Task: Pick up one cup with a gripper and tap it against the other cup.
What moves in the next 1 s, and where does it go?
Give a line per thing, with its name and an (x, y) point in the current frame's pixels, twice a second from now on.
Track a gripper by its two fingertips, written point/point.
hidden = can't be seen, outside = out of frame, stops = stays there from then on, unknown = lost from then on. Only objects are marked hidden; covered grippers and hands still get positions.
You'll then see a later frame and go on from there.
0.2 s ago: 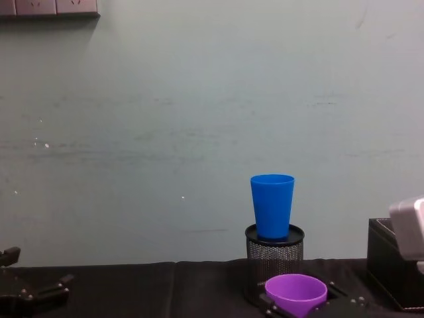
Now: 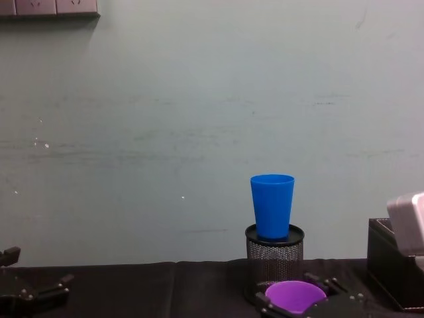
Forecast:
right gripper: (259, 296)/(307, 278) (282, 246)/(337, 230) (336, 237)/(393, 229)

